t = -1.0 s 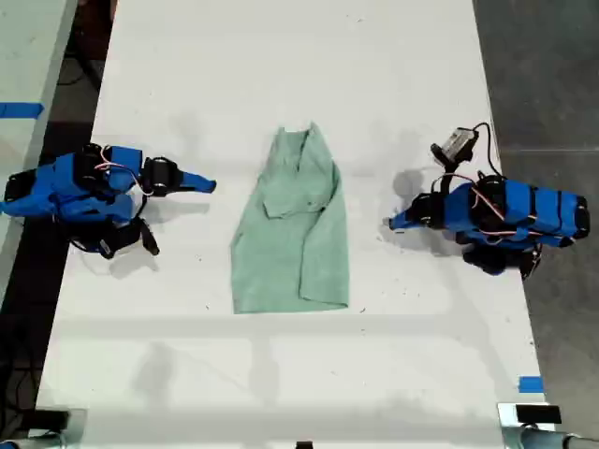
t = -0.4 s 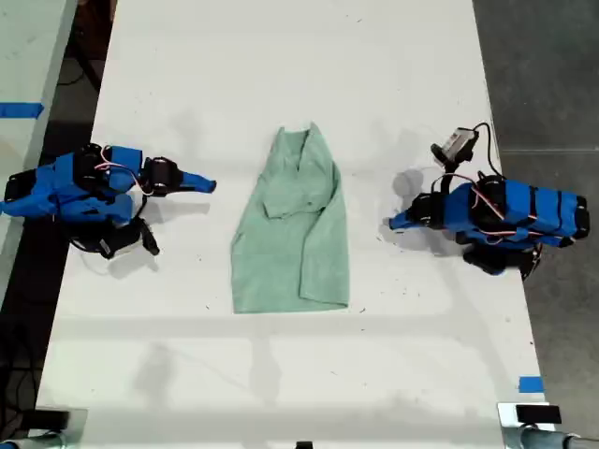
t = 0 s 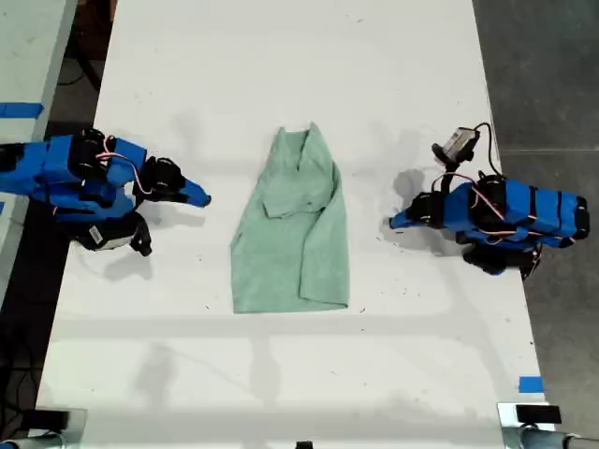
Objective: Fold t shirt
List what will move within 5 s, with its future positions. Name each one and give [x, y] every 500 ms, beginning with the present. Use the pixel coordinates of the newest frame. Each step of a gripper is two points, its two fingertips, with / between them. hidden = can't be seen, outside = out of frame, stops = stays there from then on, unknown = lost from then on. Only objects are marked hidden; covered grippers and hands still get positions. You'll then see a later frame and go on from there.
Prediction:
robot's left gripper: [210, 202]/[210, 202] [229, 249]/[246, 248] [243, 269]/[252, 269] [242, 263]/[243, 263] [278, 241]/[279, 241] [310, 252]/[325, 254] [314, 262]/[328, 263] [313, 253]/[326, 252] [218, 188]/[218, 188] [209, 207]/[209, 207] [206, 210]/[208, 208]

